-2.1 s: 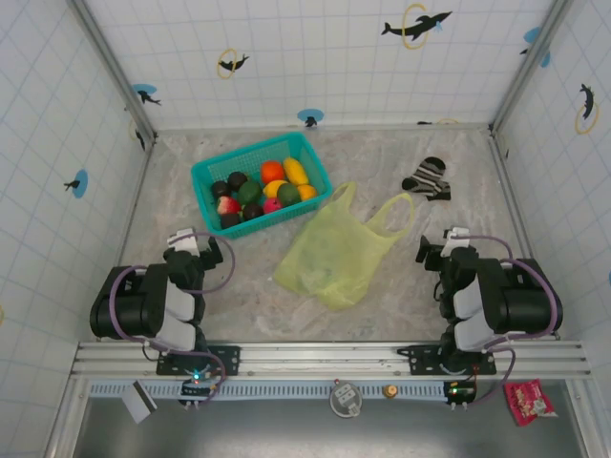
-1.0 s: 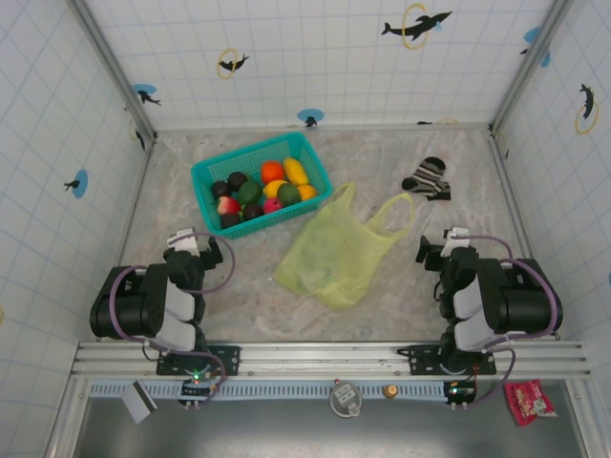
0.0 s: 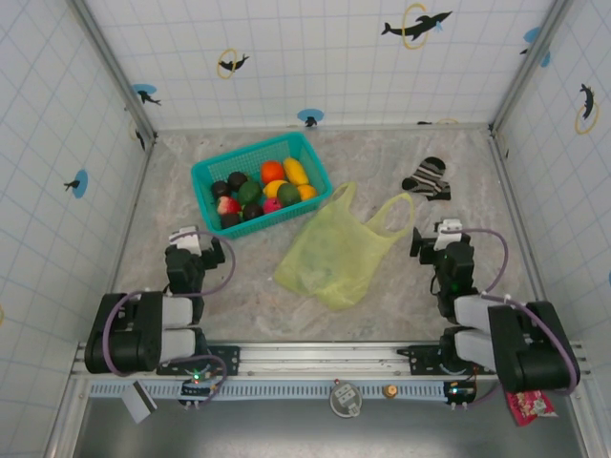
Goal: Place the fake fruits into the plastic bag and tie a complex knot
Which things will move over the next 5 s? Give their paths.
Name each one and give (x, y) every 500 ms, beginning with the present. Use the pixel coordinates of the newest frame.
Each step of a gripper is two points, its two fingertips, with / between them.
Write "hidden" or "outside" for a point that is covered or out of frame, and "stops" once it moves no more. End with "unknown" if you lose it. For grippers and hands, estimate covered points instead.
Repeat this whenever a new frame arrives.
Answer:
teal plastic fruit basket: (262, 184) (263, 183) (277, 181) (282, 178) (288, 174) (337, 165) (358, 162) stops
yellow-green plastic bag: (337, 253) (337, 253) (337, 253) (337, 253) (337, 254) (348, 261) (350, 262) (347, 259) (322, 217) (303, 202) (300, 205)
round green lime: (288, 195) (289, 194) (307, 186) (310, 184) (314, 182) (357, 181) (376, 180) (378, 180) hidden hidden hidden
yellow lemon: (276, 189) (277, 188) (294, 182) (298, 180) (302, 177) (351, 174) (373, 174) (375, 174) hidden (375, 174) (375, 174)
dark green avocado: (249, 192) (250, 191) (270, 192) (273, 189) (276, 186) (324, 173) (347, 168) (349, 168) hidden hidden hidden
robot's left gripper: (184, 239)/(216, 234) (214, 232)/(247, 237) (217, 200)/(252, 197) (194, 229)/(217, 209) (230, 205)/(236, 199) (276, 163)/(282, 162) (297, 153)/(316, 148) (267, 135)/(287, 129) (233, 160)/(254, 153) (193, 163)/(217, 150) (240, 204)/(259, 195)
robot's right gripper: (415, 228)/(450, 228) (389, 233)/(423, 223) (392, 203)/(425, 205) (397, 216)/(425, 226) (419, 221)/(441, 230) (422, 221)/(446, 232) (434, 225)/(458, 240) (430, 242)/(432, 244) (362, 160)/(362, 160) (281, 136)/(281, 136) (331, 195)/(331, 195)

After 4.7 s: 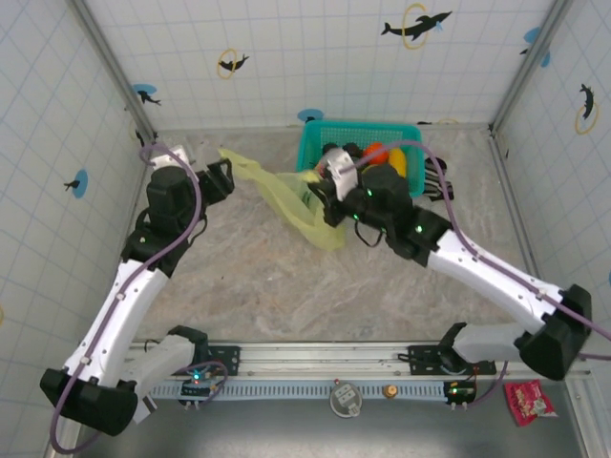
yellow-green plastic bag: (297, 199) (302, 208) (300, 211) (297, 216) (301, 230) (303, 240) (304, 242) (305, 240) (307, 238) (310, 236) (313, 233)
robot's left gripper: (206, 172)/(228, 162) (245, 199)/(264, 190) (253, 193)/(258, 190) (243, 213)/(243, 213) (244, 260)/(260, 254) (235, 256)/(253, 246) (244, 279)/(262, 271) (255, 247)/(274, 246) (256, 259)/(273, 259) (270, 273)/(281, 269) (279, 256)/(279, 255)
robot's right gripper: (308, 183)/(308, 183) (335, 189)/(335, 189) (329, 194)/(329, 194) (345, 209)/(345, 209) (365, 224)/(365, 224) (364, 221)/(364, 221) (362, 217)/(362, 217) (358, 201)/(358, 201) (358, 199)/(358, 199) (360, 196)/(360, 196) (364, 196)/(364, 196)

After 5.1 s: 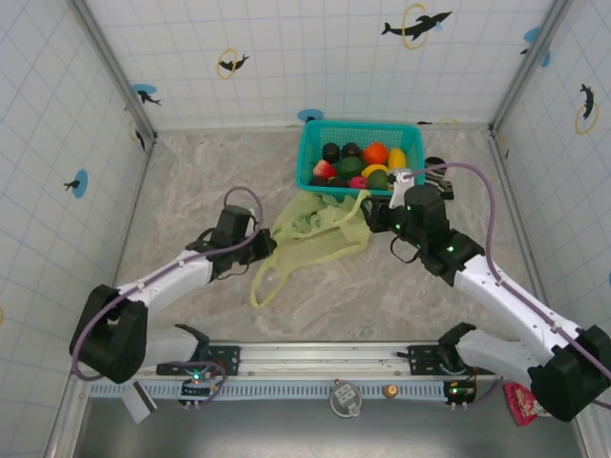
yellow-green plastic bag: (314, 233) (275, 212) (253, 200) (256, 201) (258, 201) (259, 202) (260, 203) (260, 203) (259, 203) (276, 204) (278, 216)
round green lime: (378, 180) (378, 180) (378, 180) (378, 180) (377, 180) (377, 176) (354, 191) (295, 240) (296, 233) (278, 206) (277, 213)
robot's left gripper: (275, 245)/(275, 245) (233, 228)/(233, 228) (228, 216)/(228, 216) (230, 212)/(230, 212) (231, 219)/(231, 218) (232, 219)/(232, 219) (234, 220)/(234, 220) (233, 219)/(233, 219) (236, 218)/(236, 218) (254, 223)/(254, 223) (258, 215)/(258, 215)
robot's right gripper: (359, 199)/(370, 198) (344, 216)/(366, 206) (346, 175)/(367, 172) (371, 181)/(396, 186) (365, 178)/(386, 182) (368, 176)/(385, 179) (364, 148)/(383, 149) (286, 242)/(301, 232) (283, 245)/(299, 237) (269, 191)/(288, 186) (270, 224)/(297, 216)

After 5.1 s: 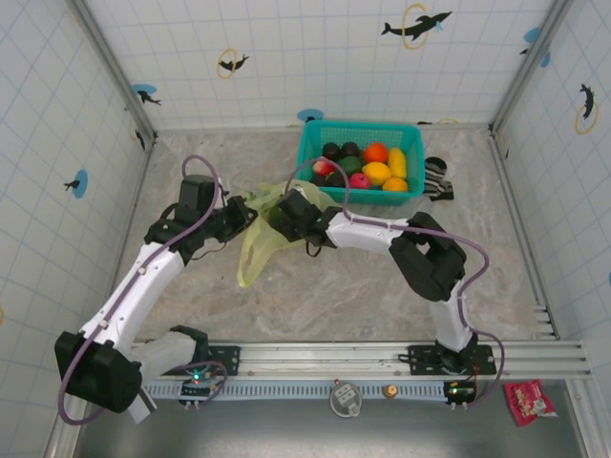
teal plastic fruit basket: (360, 162) (360, 162) (360, 162) (360, 162) (360, 162) (364, 168) (383, 187) (391, 196) (394, 199) stops
round green lime: (278, 217) (279, 217) (278, 215) (278, 213) (277, 211) (274, 209) (268, 207) stops
yellow lemon: (376, 174) (376, 174) (376, 174) (376, 174) (376, 174) (381, 179) (399, 202) (406, 214) (411, 219) (410, 219) (384, 210)
dark green avocado: (348, 167) (348, 167) (348, 167) (348, 167) (349, 167) (354, 171) (372, 189) (378, 198) (380, 201) (381, 201) hidden
black and grey striped sock: (433, 180) (433, 180) hidden hidden hidden hidden (452, 187) (457, 190) stops
robot's left gripper: (256, 214)/(256, 214) (256, 246)/(256, 246) (261, 239)/(261, 239) (256, 235)/(256, 235) (251, 225)/(251, 225) (243, 218)/(243, 218) (239, 206)/(239, 206) (238, 206)/(238, 206) (242, 207)/(242, 207) stops
robot's right gripper: (278, 226)/(306, 218) (313, 203)/(345, 204) (296, 243)/(315, 237) (303, 214)/(315, 210) (387, 177)/(387, 177) (408, 193)/(408, 193) (434, 229)/(434, 229) (407, 220)/(436, 227) (396, 209)/(426, 209) (396, 210)/(413, 210) (398, 184)/(416, 185)

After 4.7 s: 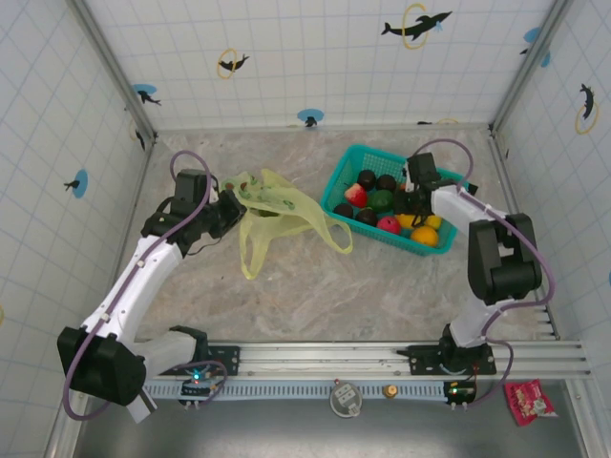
yellow-green plastic bag: (277, 209) (277, 209) (275, 210) (273, 212) (274, 212) (276, 217) (278, 222) (281, 225) (285, 222) stops
round green lime: (268, 207) (268, 207) (269, 208) (270, 210) hidden hidden hidden (294, 213) stops
yellow lemon: (409, 219) (368, 204) (334, 208) (303, 225) (275, 217) (275, 222) (274, 227) (274, 230) (274, 227) stops
robot's left gripper: (244, 209)/(244, 209) (244, 207)/(245, 207) (245, 208)/(245, 208) (248, 218)/(248, 218) (254, 225)/(254, 224) (247, 229)/(247, 229) (247, 239)/(247, 239) (251, 232)/(251, 232) (257, 225)/(257, 225) stops
robot's right gripper: (396, 205)/(412, 205) (385, 177)/(402, 179) (290, 231)/(304, 224) (285, 215)/(302, 209) (260, 203)/(278, 200) (278, 211)/(306, 207) (277, 234)/(296, 227) (283, 212)/(299, 205) (272, 238)/(287, 234) (268, 218)/(275, 218) (369, 159)/(384, 170)

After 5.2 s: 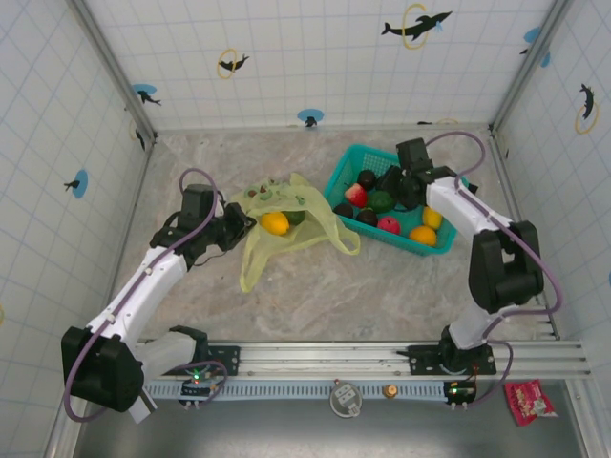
yellow-green plastic bag: (288, 220) (288, 220) (287, 220) (285, 220) (283, 220) stops
round green lime: (294, 216) (294, 216) (294, 216) (292, 215) (290, 215) (286, 215) (281, 214) (278, 213) (275, 212) stops
yellow lemon: (274, 223) (274, 223) (274, 223) (273, 221) (271, 219) (266, 218) (262, 219) (259, 221) stops
dark green avocado: (381, 201) (377, 201) (378, 199) (352, 211) (311, 231) (300, 233) (293, 221) (279, 221) (278, 227) stops
robot's right gripper: (382, 183)/(401, 196) (370, 184)/(391, 200) (372, 194)/(390, 205) (368, 160)/(384, 170) (290, 221)/(304, 213) (290, 257)/(307, 245) (286, 210)/(306, 201) (268, 217)/(298, 209) (277, 213)/(302, 205) (262, 229)/(277, 219) (372, 166)/(392, 171)

